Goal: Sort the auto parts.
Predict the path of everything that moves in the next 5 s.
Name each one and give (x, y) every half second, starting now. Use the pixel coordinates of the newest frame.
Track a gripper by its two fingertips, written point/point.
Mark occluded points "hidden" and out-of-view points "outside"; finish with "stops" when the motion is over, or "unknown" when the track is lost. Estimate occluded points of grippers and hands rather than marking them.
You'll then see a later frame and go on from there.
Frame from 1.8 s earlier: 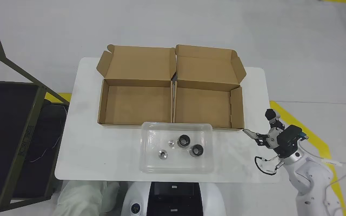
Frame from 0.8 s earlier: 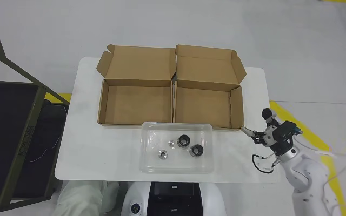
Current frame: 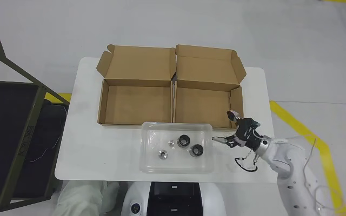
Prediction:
ribbed steel cylindrical sleeve: (196, 151) (196, 151) (196, 151) (196, 151) (196, 151) hidden hidden hidden (196, 143) (191, 135) (181, 123)
robot's right gripper: (212, 140)/(229, 111) (200, 152)/(210, 118) (196, 159)/(202, 124) (197, 163)/(200, 129) (196, 160)/(198, 131) (196, 162)/(196, 134) (196, 160)/(196, 138) (195, 157)/(195, 142) (197, 154)/(197, 139) (191, 144)/(193, 127) (178, 132)/(181, 114)

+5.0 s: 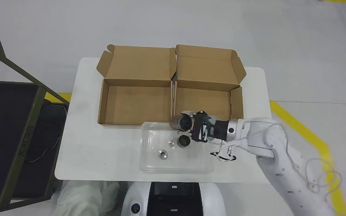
ribbed steel cylindrical sleeve: (181, 123) (189, 103) (201, 95) (208, 93) (206, 94) (200, 93) (193, 89) (191, 94) (190, 98) (190, 102) (189, 104)
robot's right gripper: (178, 132)/(181, 114) (184, 113)/(191, 92) (196, 102)/(207, 79) (203, 104)/(214, 80) (202, 104)/(213, 81) (195, 101)/(204, 82) (187, 93)/(195, 79) (184, 95)/(192, 84) (184, 99)/(192, 90) (184, 102)/(191, 94) (183, 104)/(191, 95)

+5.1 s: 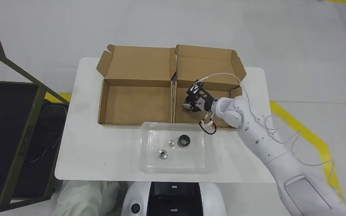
dark metal cylindrical sleeve: (184, 141) (184, 141) (184, 141) (184, 141) (184, 141) (184, 141) (184, 141) (183, 141) (185, 136) (194, 121) (204, 110)
robot's right gripper: (182, 105)/(192, 94) (183, 111)/(199, 87) (178, 135)/(191, 103) (174, 158)/(181, 123) (179, 160)/(185, 127) (179, 158)/(186, 126) (179, 153)/(183, 132) (180, 148)/(182, 135) (181, 143)/(184, 130) (186, 130)/(191, 115) (201, 117)/(209, 99)

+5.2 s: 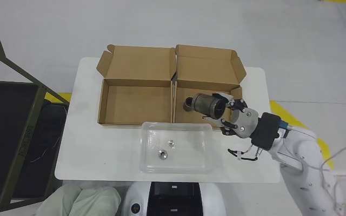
robot's right gripper: (204, 115)/(212, 96) (207, 114)/(216, 95) (203, 117)/(211, 99) (199, 108)/(207, 95) (205, 103)/(213, 94) (203, 106)/(210, 98) (200, 108)/(207, 101) (199, 108)/(206, 101) (196, 113)/(208, 99) (192, 117)/(208, 93) (181, 134)/(195, 101)

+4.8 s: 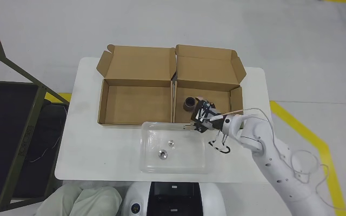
small shiny metal fitting: (171, 143) hidden hidden hidden hidden hidden hidden (168, 139) (168, 132) (178, 114) (190, 102)
robot's right gripper: (184, 129)/(198, 98) (177, 146)/(186, 110) (168, 165)/(169, 127) (169, 167)/(166, 137) (170, 157)/(169, 133) (170, 151)/(170, 132) (168, 144)/(168, 138) (167, 142)/(167, 140) (166, 134)/(166, 132) (178, 114)/(179, 112) (193, 101)/(194, 98)

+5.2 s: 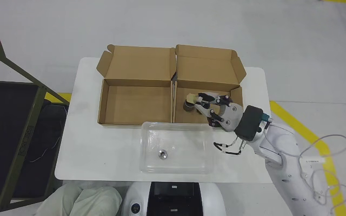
small shiny metal fitting: (194, 99) (185, 100) (172, 101) (160, 102) hidden hidden hidden hidden hidden hidden hidden
robot's right gripper: (196, 100)/(197, 98) (191, 100)/(192, 98) (170, 100)/(171, 98) (157, 101)/(158, 100) (146, 101)/(146, 100) (144, 104)/(144, 102) (143, 105)/(143, 104) (141, 111)/(145, 97) (133, 109)/(140, 89) (129, 111)/(135, 87) (137, 124)/(143, 92)

